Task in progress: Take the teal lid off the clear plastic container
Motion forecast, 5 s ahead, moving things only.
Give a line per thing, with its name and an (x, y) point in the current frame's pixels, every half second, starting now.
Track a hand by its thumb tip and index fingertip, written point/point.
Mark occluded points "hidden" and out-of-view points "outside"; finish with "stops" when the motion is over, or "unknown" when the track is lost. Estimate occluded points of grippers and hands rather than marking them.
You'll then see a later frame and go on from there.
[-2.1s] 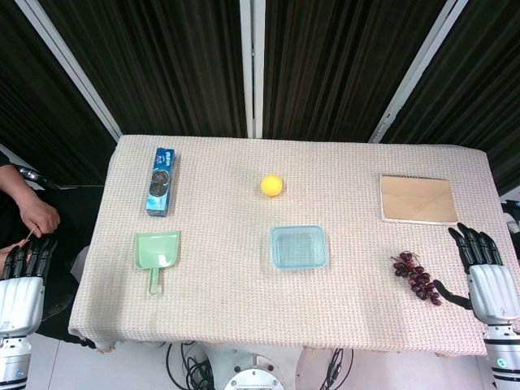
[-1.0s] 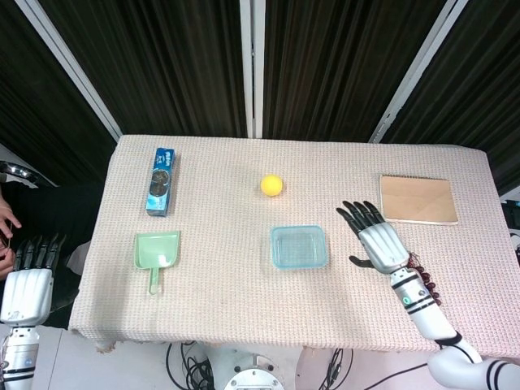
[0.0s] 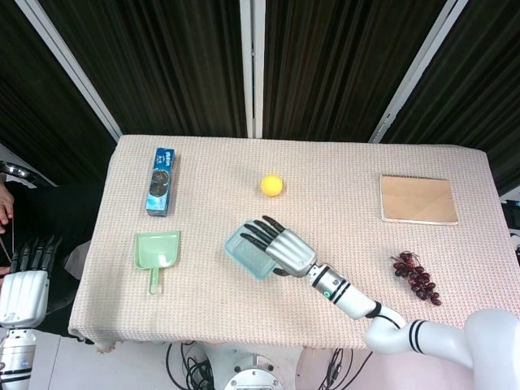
teal lid: (255, 250) (255, 250) (256, 250) (271, 254) (304, 266) (311, 267) (311, 266) (296, 253) (292, 249) stops
clear plastic container: (255, 252) (255, 252) (256, 252) (271, 256) (304, 267) (310, 268) (310, 268) (296, 254) (292, 250) stops
left robot hand: (74, 293)/(61, 236) (73, 294)/(60, 238) (75, 295)/(62, 239) (77, 293)/(65, 238) (81, 289)/(70, 236) (84, 288)/(74, 234) (85, 287)/(75, 233) (87, 285)/(78, 233) (111, 277)/(113, 223) (190, 270)/(217, 224) (240, 271)/(273, 228)
right robot hand: (274, 271)/(240, 235) (247, 282)/(213, 255) (232, 265)/(203, 248) (254, 257)/(227, 237) (302, 250)/(278, 227) (326, 275)/(296, 234) (332, 286)/(299, 243) (292, 275)/(260, 235) (302, 268)/(274, 226) (370, 257)/(365, 203) (385, 258)/(384, 202)
human hand on the right: (2, 232)/(6, 223) (1, 207)/(11, 208) (1, 200)/(16, 196) outside outside outside outside outside outside outside outside

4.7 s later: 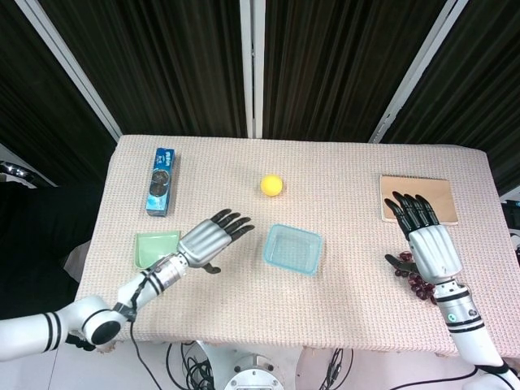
teal lid: (292, 249) (292, 249) (292, 249) (292, 249) (294, 249) (282, 241) (273, 238) stops
clear plastic container: (292, 250) (292, 250) (292, 250) (292, 250) (294, 250) (282, 242) (273, 240) stops
left robot hand: (220, 270)/(254, 227) (254, 272)/(286, 228) (269, 270)/(299, 226) (272, 270)/(300, 226) (275, 271)/(301, 225) (266, 263)/(286, 217) (260, 261)/(276, 215) stops
right robot hand: (385, 256)/(385, 199) (385, 260)/(384, 204) (385, 263)/(384, 207) (386, 264)/(385, 208) (385, 266)/(383, 211) (347, 278)/(332, 237) (310, 271)/(298, 249) (293, 265)/(284, 250) (290, 264)/(281, 249) (290, 262)/(282, 248) (290, 259)/(282, 244)

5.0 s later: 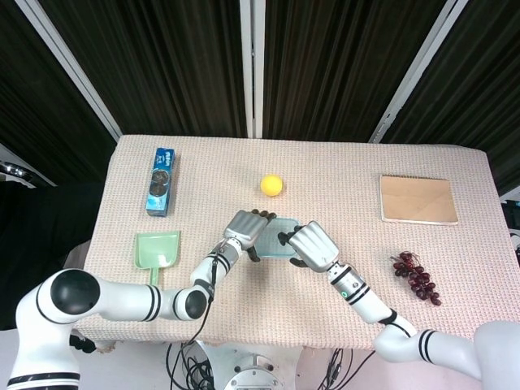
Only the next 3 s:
teal lid: (272, 237) (271, 238) (273, 240) (277, 237) (289, 227) (322, 222) (335, 226)
left robot hand: (259, 261)/(275, 215) (259, 262)/(275, 217) (258, 264)/(276, 217) (251, 263)/(271, 214) (236, 254)/(254, 203) (200, 239)/(209, 185) (149, 235)/(148, 179)
right robot hand: (290, 259)/(282, 244) (289, 258)/(281, 242) (288, 257)/(281, 245) (291, 255)/(285, 246) (306, 250)/(300, 240) (334, 241)/(325, 212) (363, 246)/(354, 197)

